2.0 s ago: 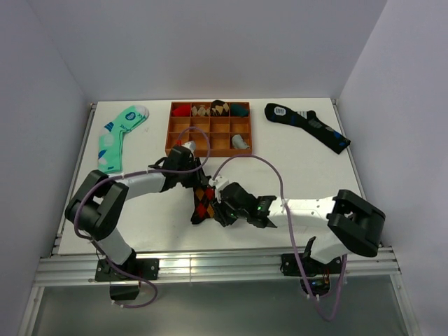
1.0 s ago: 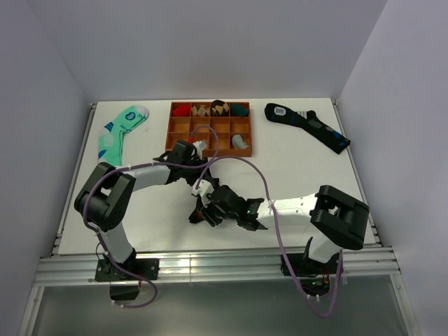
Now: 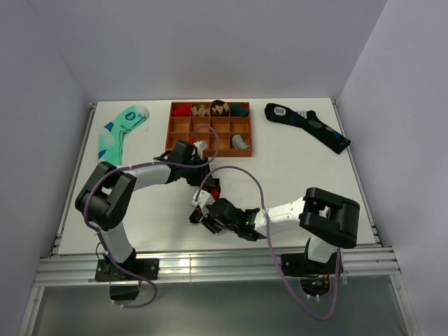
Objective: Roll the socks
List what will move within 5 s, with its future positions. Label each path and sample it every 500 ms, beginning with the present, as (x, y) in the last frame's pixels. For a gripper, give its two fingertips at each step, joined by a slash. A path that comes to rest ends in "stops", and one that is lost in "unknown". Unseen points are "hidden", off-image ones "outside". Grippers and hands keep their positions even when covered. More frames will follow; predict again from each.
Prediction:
black, red and orange argyle sock: (206, 200) (206, 200) (206, 200) (206, 200) (208, 203) (209, 211) (211, 214) stops
robot's left gripper: (209, 185)/(215, 185) (209, 185)/(215, 184) (209, 185)/(215, 184) (210, 185)/(215, 184) (208, 188)/(213, 187) (202, 196)/(209, 195) (191, 191)/(202, 190) (188, 202)/(199, 203) (201, 219)/(208, 222) (199, 225)/(208, 229) (205, 228)/(214, 233)
robot's right gripper: (203, 221)/(208, 212) (204, 219)/(209, 210) (202, 218)/(207, 211) (202, 213)/(204, 211) (207, 217)/(208, 215) (210, 227)/(211, 226) (210, 230)/(211, 229) (212, 230)/(213, 230) stops

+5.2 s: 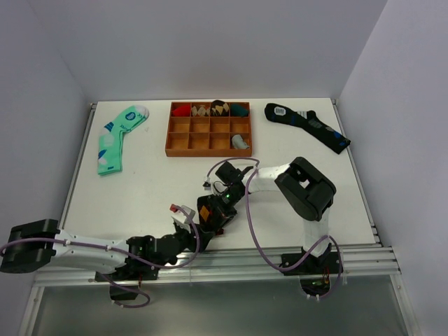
robot's left gripper: (205, 225)/(214, 231) (212, 226)/(220, 233) (211, 223)/(220, 230) (211, 228)/(219, 234) (210, 231)/(219, 237) (208, 227)/(217, 233) (207, 225)/(216, 230) (208, 223)/(218, 229) (210, 220)/(220, 225) stops

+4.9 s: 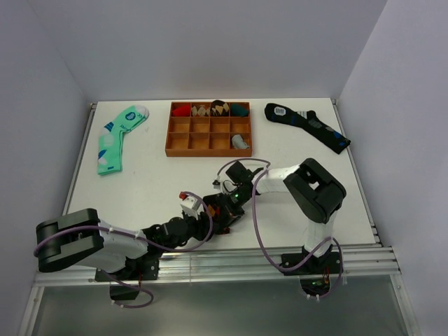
black, red and orange argyle sock: (221, 213) (223, 213) (227, 211) (230, 208) (233, 206) stops
robot's left gripper: (212, 219)/(219, 223) (213, 218)/(218, 220) (218, 215)/(219, 215) (222, 213)/(222, 213) (227, 212)/(227, 212) (229, 212)/(229, 212) (232, 212)/(232, 212) stops
robot's right gripper: (220, 229)/(221, 229) (220, 229)/(221, 229) (222, 227)/(224, 227) (224, 224)/(227, 223) (230, 219)/(235, 218) (236, 210)/(241, 209) (230, 214)/(235, 212) (231, 215)/(236, 212) (233, 223)/(239, 220) (230, 219)/(237, 215) (231, 220)/(239, 216)

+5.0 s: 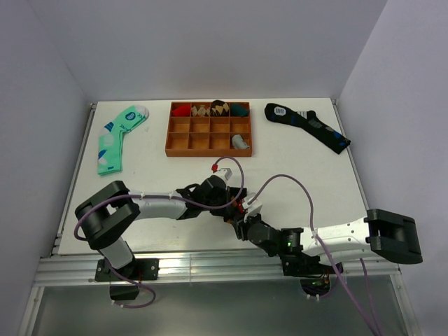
black, red and orange argyle sock: (235, 206) (235, 206) (235, 206) (234, 205) (233, 205) (231, 204) (226, 204) (221, 204) (215, 204) (213, 204) (218, 204)
robot's left gripper: (233, 213)/(233, 213) (233, 213)/(233, 213) (233, 212)/(233, 212) (232, 211)/(232, 211) (230, 210)/(230, 210) (227, 209)/(227, 209) (222, 209)/(222, 209) (215, 208)/(217, 208) (204, 207)/(208, 207) (197, 204)/(202, 204) (196, 204)/(201, 205)
robot's right gripper: (231, 220)/(238, 216) (230, 221)/(238, 216) (229, 220)/(237, 216) (226, 220)/(234, 215) (224, 220)/(233, 215) (222, 220)/(230, 215) (220, 217)/(225, 214) (218, 214)/(220, 212) (211, 214)/(213, 213) (210, 214)/(212, 213) (218, 214)/(219, 214)

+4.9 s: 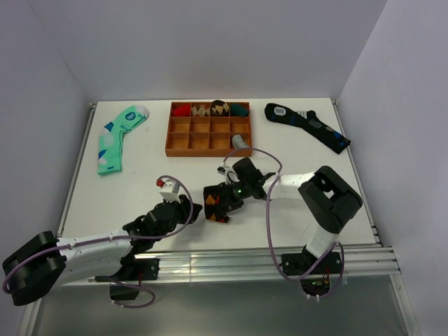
robot's left gripper: (196, 204)/(201, 205) (201, 205)/(206, 206) (208, 207)/(214, 211) (213, 208)/(223, 215) (215, 208)/(225, 216) (217, 204)/(227, 213) (220, 207)/(230, 216) (219, 207)/(229, 216) (220, 206)/(229, 214) stops
robot's right gripper: (216, 214)/(218, 213) (221, 214)/(223, 213) (223, 214)/(225, 213) (224, 214)/(225, 213) (224, 214)/(226, 213) (225, 213)/(227, 213) (225, 213)/(227, 213) (225, 213)/(227, 213) (225, 213)/(227, 212) (226, 212)/(227, 211) (225, 208)/(227, 208)

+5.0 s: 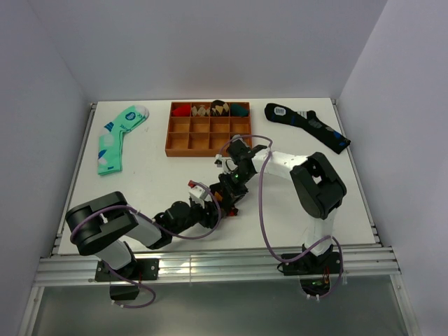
black, red and orange argyle sock: (224, 200) (224, 198) (225, 196) (227, 193) (228, 190) (230, 188) (230, 187) (237, 195) (238, 199) (236, 201) (233, 203)
robot's left gripper: (217, 206)/(226, 212) (217, 204)/(226, 211) (219, 203)/(229, 209) (220, 202)/(230, 208) (222, 201)/(232, 206) (225, 199)/(233, 202) (226, 199)/(233, 202) (235, 206)/(238, 208) (234, 209)/(237, 210) (233, 211)/(236, 212) (226, 214)/(229, 215)
robot's right gripper: (225, 208)/(226, 207) (224, 206)/(225, 206) (225, 205)/(226, 204) (226, 201)/(228, 201) (228, 199)/(229, 199) (228, 196)/(229, 196) (227, 194)/(229, 194) (224, 183)/(228, 183) (235, 188)/(240, 188) (244, 191)/(250, 190) (240, 203)/(245, 201)

